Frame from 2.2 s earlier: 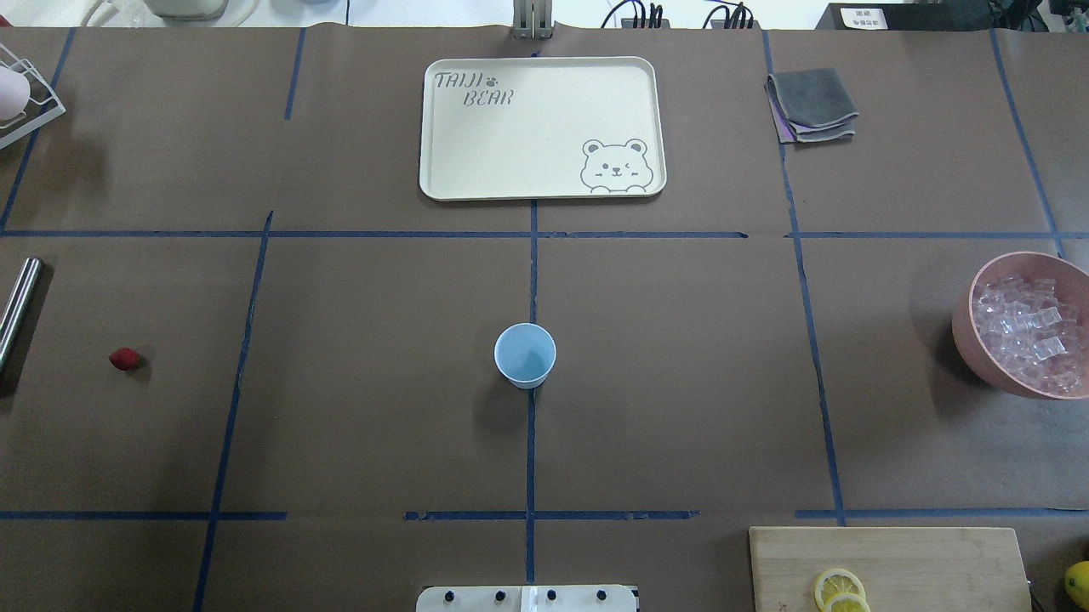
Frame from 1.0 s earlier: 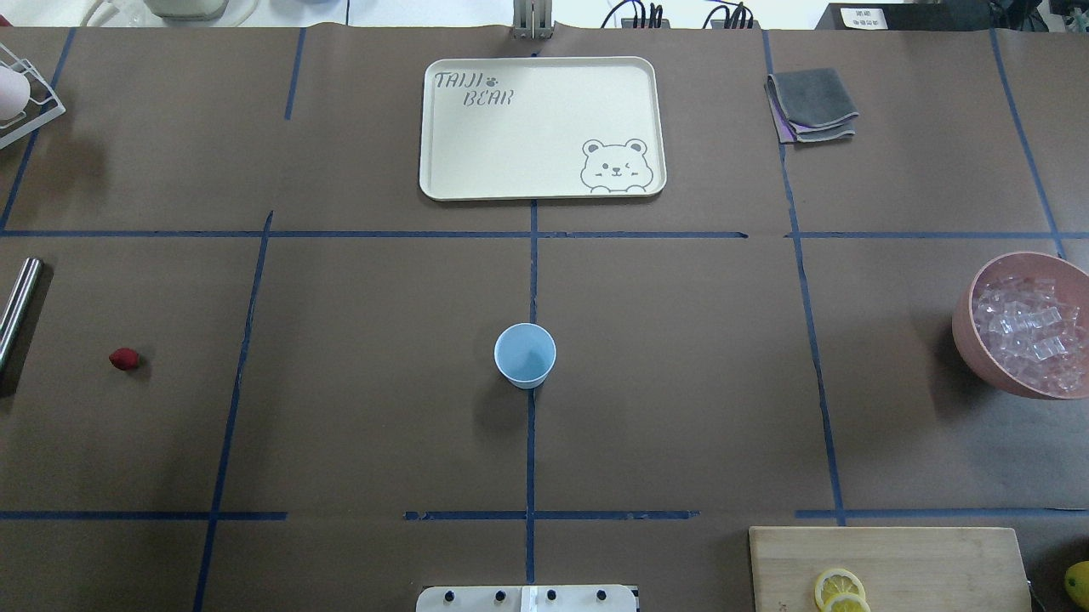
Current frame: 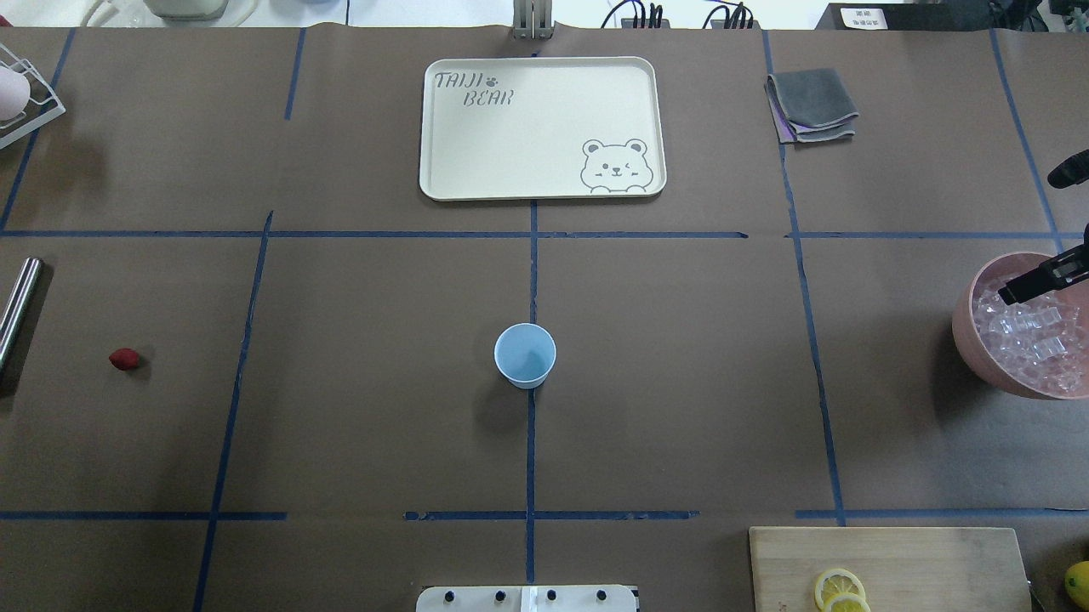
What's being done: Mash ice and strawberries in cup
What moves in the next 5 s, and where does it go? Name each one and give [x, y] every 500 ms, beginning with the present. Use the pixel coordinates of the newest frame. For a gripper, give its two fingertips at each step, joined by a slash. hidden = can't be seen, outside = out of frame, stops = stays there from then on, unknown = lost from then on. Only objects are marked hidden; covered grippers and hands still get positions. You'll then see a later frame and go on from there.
clear ice cube: [1004, 337] [1004, 337] [1004, 337] [1004, 337] [1004, 337] [1004, 337] [1006, 336] [1006, 333] [993, 305] [941, 258] [854, 235]
robot's right gripper: [1005, 296]/[1060, 272] [1002, 313]/[1048, 293] [998, 319]/[1035, 303] [997, 330]/[1033, 315] [1006, 338]/[1040, 323] [1003, 340]/[1036, 326] [1003, 338]/[1032, 327] [1009, 336]/[1025, 329] [1006, 316]/[1020, 309] [958, 254]/[974, 248] [830, 247]/[847, 243]

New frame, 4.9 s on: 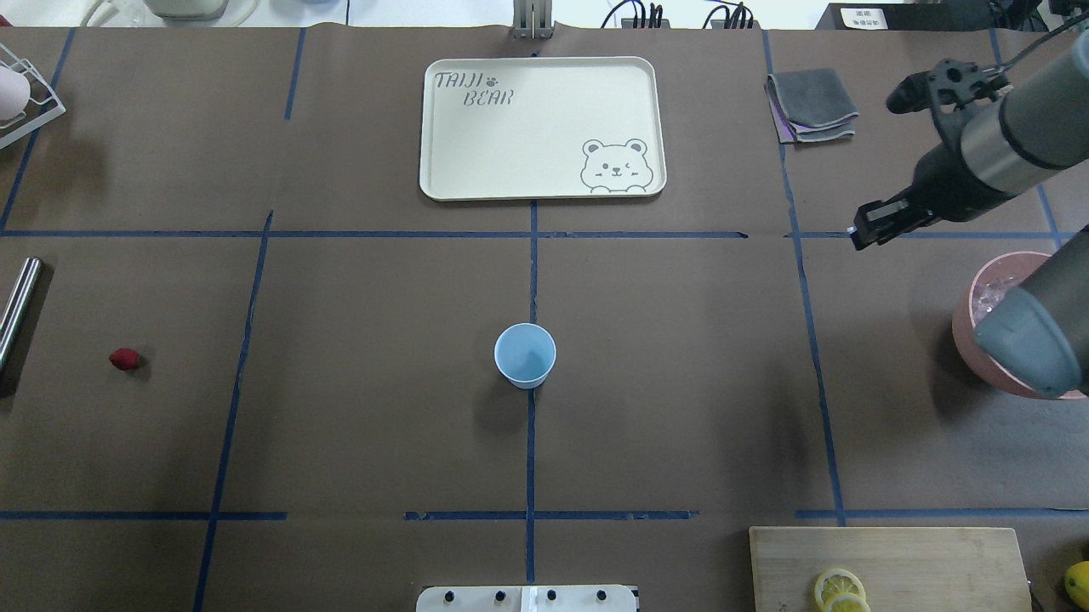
clear ice cube: [854, 235] hidden hidden hidden hidden hidden [531, 360] stops
robot's right gripper: [861, 242]/[878, 237] [708, 280]/[727, 277] [568, 331]/[588, 330] [518, 353]/[537, 352] [514, 357]/[544, 355] [500, 337]/[571, 334] [622, 269]/[694, 263] [850, 255]/[924, 240] [1015, 285]/[1081, 256] [1048, 305]/outside [1050, 311]/outside

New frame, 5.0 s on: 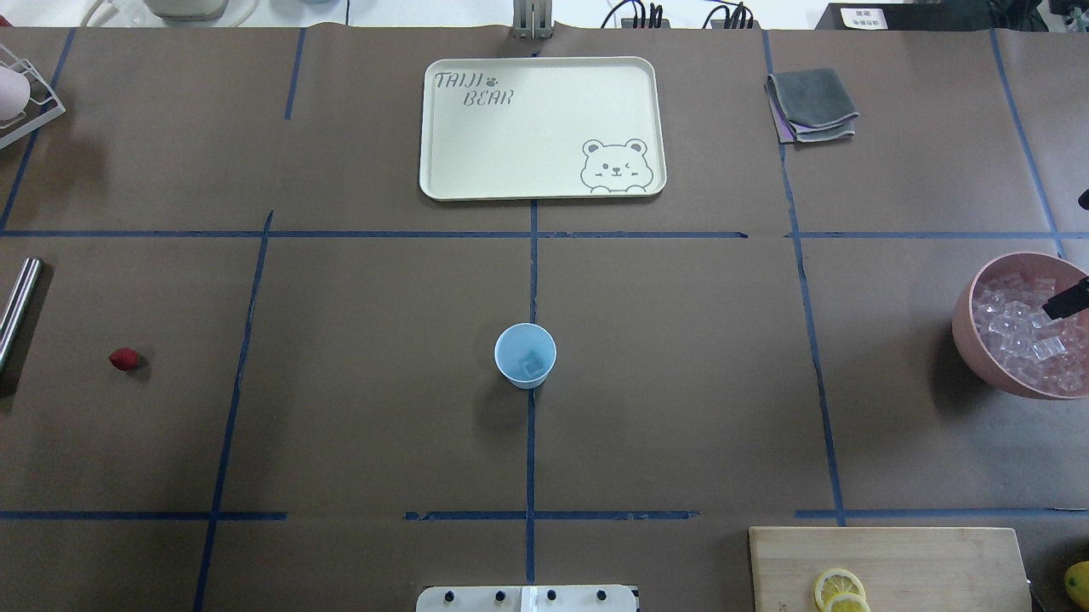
clear ice cube: [1033, 321] [1033, 321] [1033, 321] [1033, 321] [1033, 321] [1014, 289] [925, 240] [755, 230] [660, 257] hidden [519, 357]
robot's right gripper: [1050, 312]/outside [1042, 314]/[1087, 294] [1029, 322]/[1071, 301] [1025, 327]/[1061, 308] [1035, 324]/[1050, 315] [1027, 300]/[1041, 292] [930, 219]/[947, 214] [743, 225]/[761, 225] [587, 281]/[606, 282] [517, 329]/[536, 330] [517, 346]/[536, 347]

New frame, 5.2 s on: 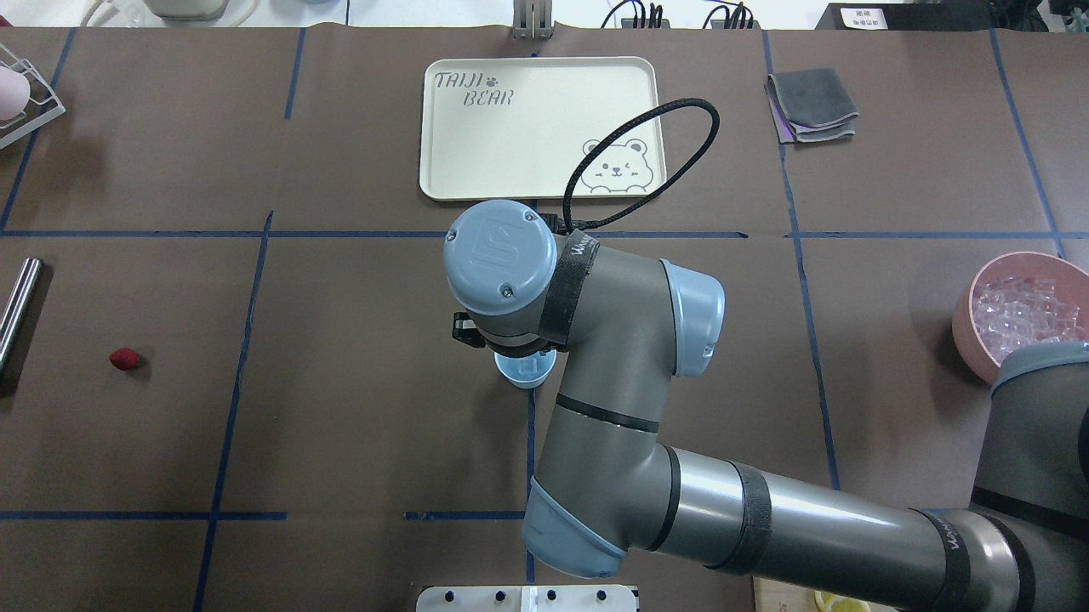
clear ice cube: hidden hidden [1028, 359] [1028, 359] [1028, 359] [1028, 359] [1028, 359] [1015, 349] [967, 313] [920, 277] [881, 248]
robot's right gripper: [511, 346]/[537, 347] [495, 321]/[566, 325] [646, 254]/[718, 250] [871, 234]/[940, 221] [1022, 307]/[1085, 285] [1044, 336]/outside [1031, 354]/[1082, 334] [1030, 361]/[1066, 345] [1037, 356]/[1050, 350] [1007, 304]/[1022, 299] [844, 249]/[860, 247]

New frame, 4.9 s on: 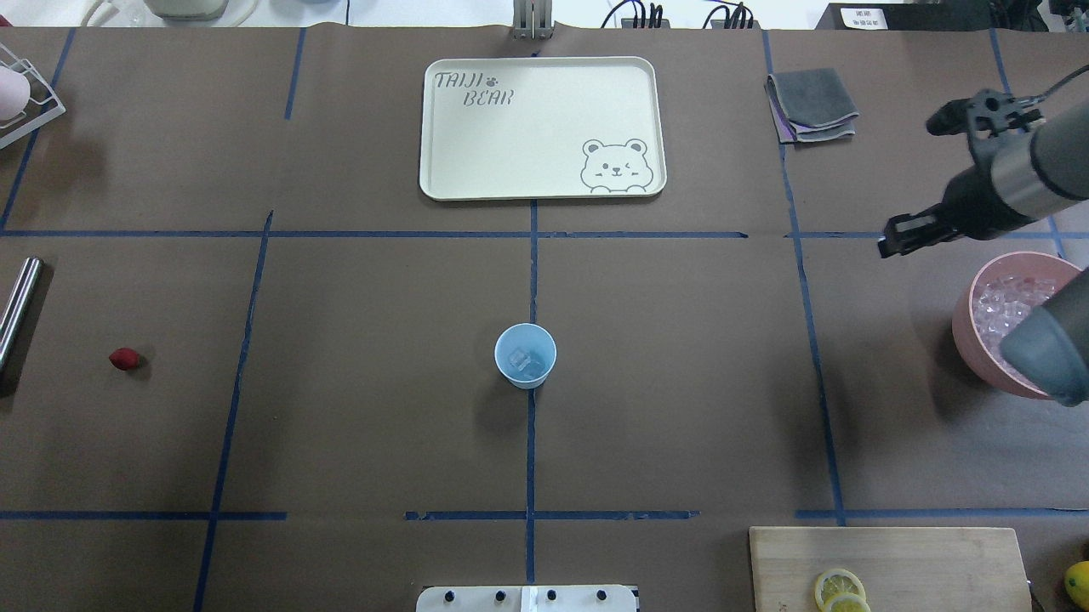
clear ice cube: [881, 248] hidden hidden hidden hidden hidden [524, 354] stops
robot's right gripper: [885, 253]/[900, 250] [675, 265]/[692, 265] [548, 315]/[566, 316] [519, 352]/[535, 353] [505, 357]/[549, 360] [497, 345]/[566, 350] [538, 277]/[608, 283] [706, 193]/[776, 188] [946, 168]/[1014, 152] outside outside

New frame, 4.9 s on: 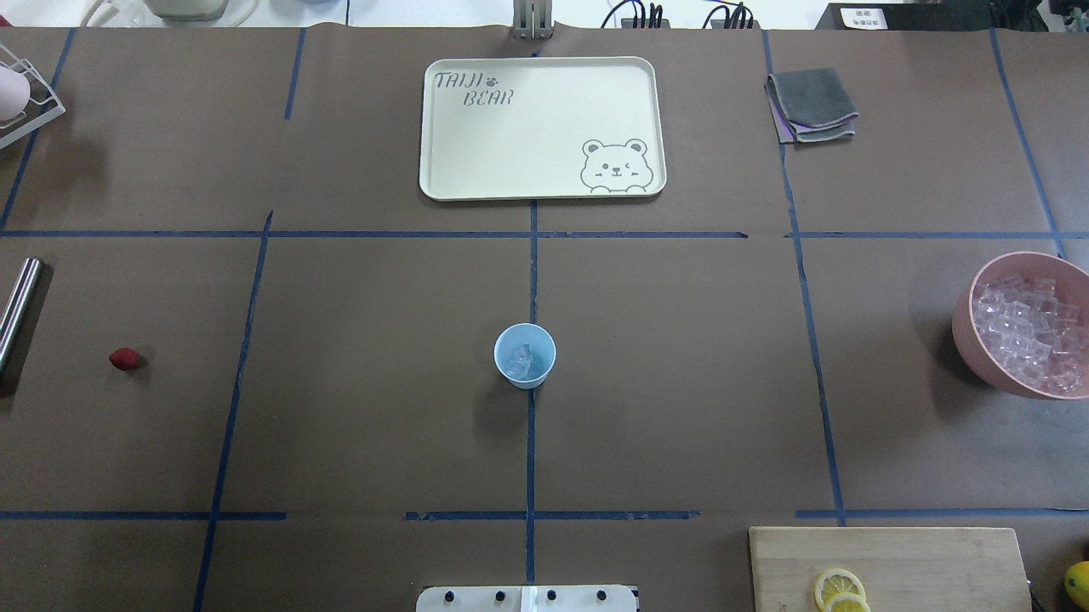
red strawberry: [124, 359] [124, 359] [124, 359] [124, 359] [124, 359] [124, 359] [131, 349] [168, 313] [296, 290] [415, 308] hidden
robot's left gripper: outside outside [37, 305]/[97, 320] [86, 341]/[143, 356] [96, 350]/[152, 365] [111, 350]/[158, 362] [127, 351]/[146, 356] [161, 309]/[182, 314] [286, 270]/[311, 271] [457, 309]/[483, 307] [519, 328]/[544, 325]

